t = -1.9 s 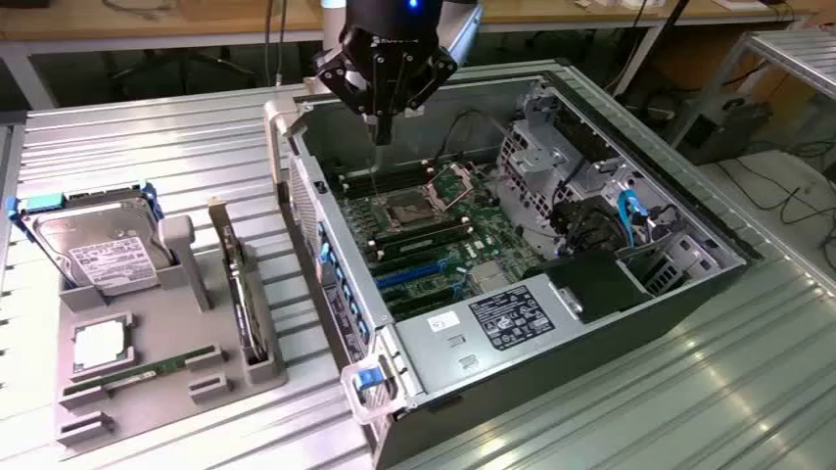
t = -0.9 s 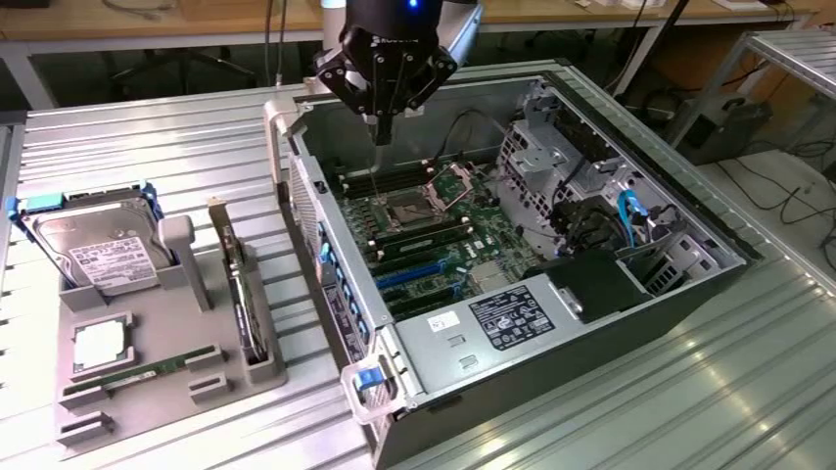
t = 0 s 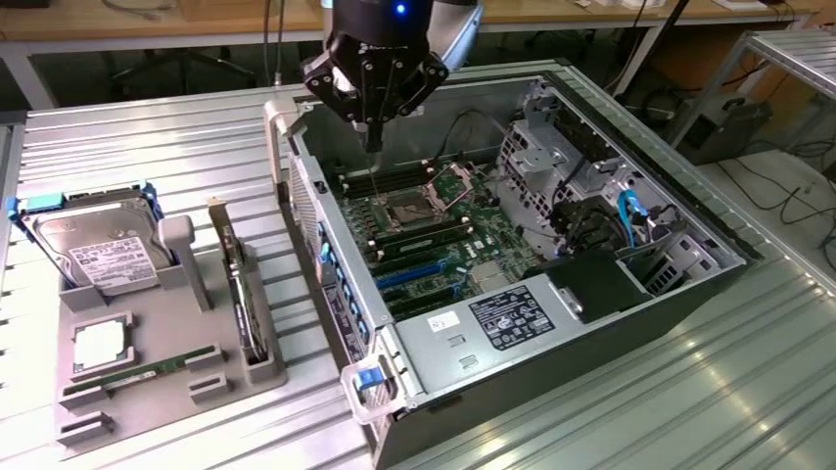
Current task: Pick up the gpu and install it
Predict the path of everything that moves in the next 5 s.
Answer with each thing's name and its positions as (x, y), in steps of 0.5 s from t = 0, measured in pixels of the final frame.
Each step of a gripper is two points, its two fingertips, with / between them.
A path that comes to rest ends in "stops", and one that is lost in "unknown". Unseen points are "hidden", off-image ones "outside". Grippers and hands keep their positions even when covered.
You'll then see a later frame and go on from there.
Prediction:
gripper: (371, 148)/(371, 148) (351, 158)/(351, 158) (323, 167)/(323, 167) (296, 176)/(295, 176) (263, 189)/(263, 189) (241, 201)/(241, 201) (234, 212)/(233, 212) (234, 212)/(233, 213) (234, 212)/(233, 213) (233, 213)/(232, 213) (226, 218)/(225, 218)

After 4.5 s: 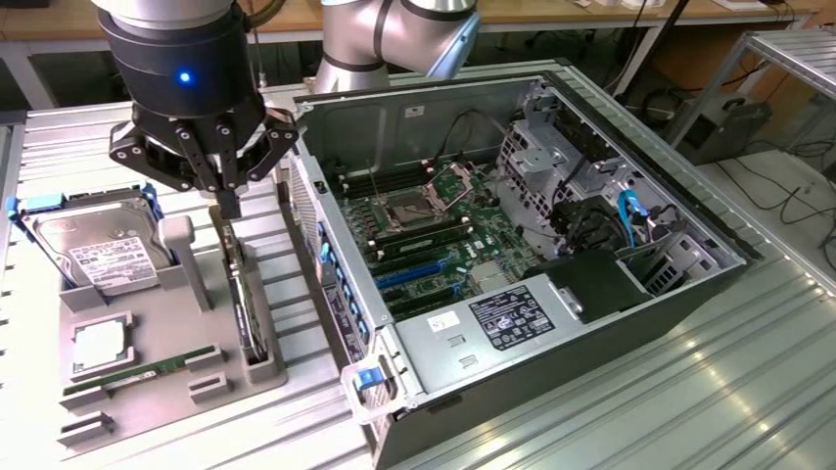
gripper: (233, 213)/(232, 213) (226, 218)/(225, 218) (225, 222)/(224, 222) (237, 226)/(215, 230) (240, 232)/(216, 237) (242, 240)/(218, 245) (244, 250)/(221, 255) (247, 260)/(224, 264) (249, 268)/(226, 272) (250, 277)/(229, 281) (253, 282)/(225, 288)

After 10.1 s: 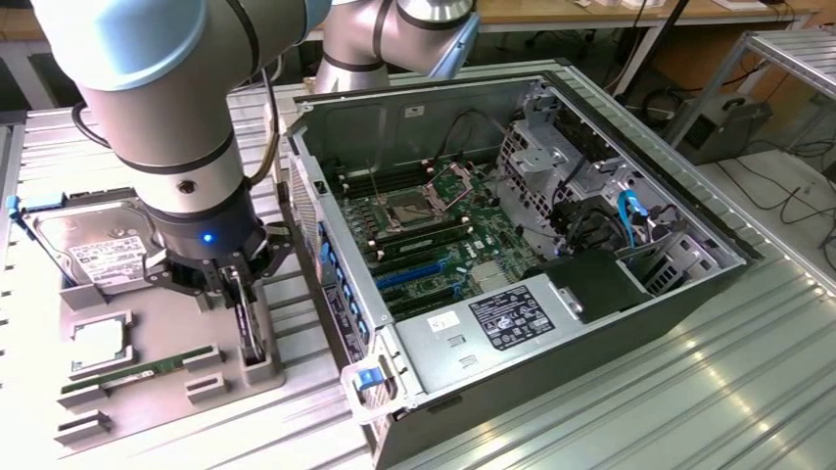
graphics card: (240, 287) (240, 285) (240, 283) (239, 281) (239, 279) (238, 274) (238, 266) (238, 257) (241, 242) (247, 223) (257, 198)
gripper: (249, 298)/(233, 303) (249, 298)/(233, 303) (249, 298)/(233, 302) (248, 295)/(232, 300) (248, 289)/(231, 294) (248, 283)/(231, 288) (248, 273)/(231, 278) (249, 262)/(232, 267) (251, 247)/(233, 252) (257, 227)/(238, 232) (267, 202)/(247, 207)

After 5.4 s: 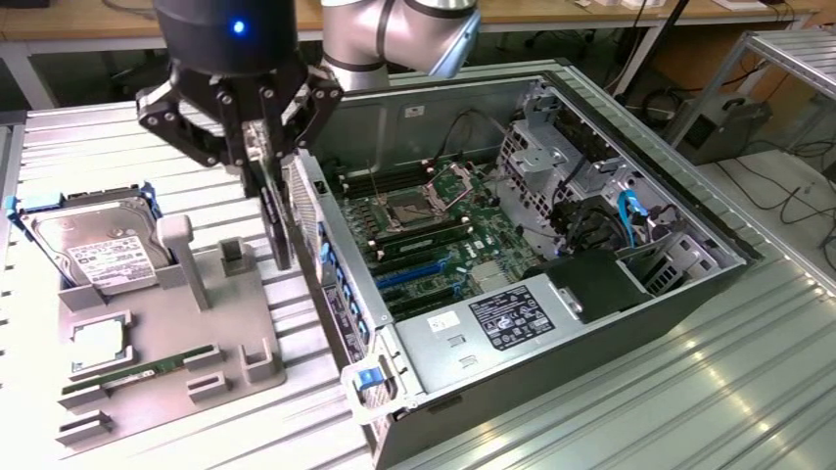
graphics card: (265, 180) (294, 165) (332, 154) (359, 151) (384, 149) (406, 151) (429, 152) (452, 153) (468, 154) stops
gripper: (277, 185)/(257, 190) (304, 161)/(284, 165) (337, 148)/(318, 152) (370, 142)/(352, 145) (395, 141)/(378, 144) (418, 144)/(402, 147) (443, 148)/(428, 151) (467, 152)/(453, 155) (483, 154)/(470, 157) stops

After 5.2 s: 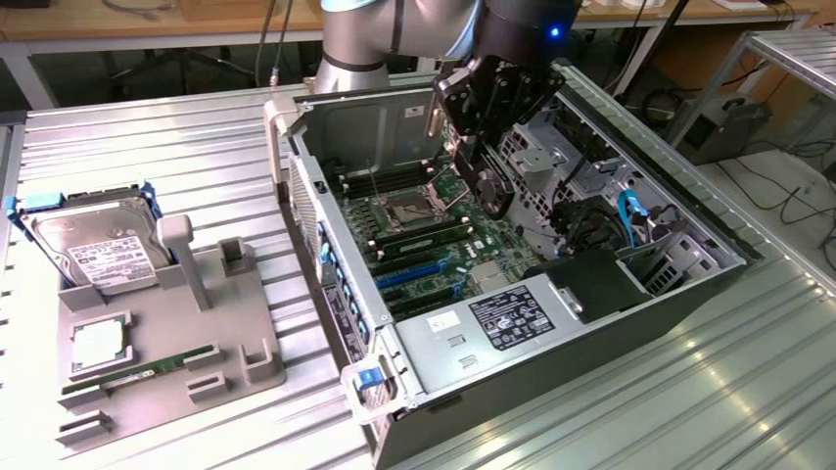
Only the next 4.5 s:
graphics card: (474, 153) (473, 153) (471, 154) (468, 157) (464, 160) (460, 164) (456, 168) (451, 174) (448, 179) (445, 184)
gripper: (483, 154)/(470, 157) (483, 154)/(470, 157) (482, 154)/(470, 158) (480, 155)/(469, 161) (477, 158)/(468, 164) (474, 162)/(466, 169) (471, 168)/(464, 176) (468, 172)/(463, 181) (466, 175)/(462, 185) (462, 180)/(461, 190)

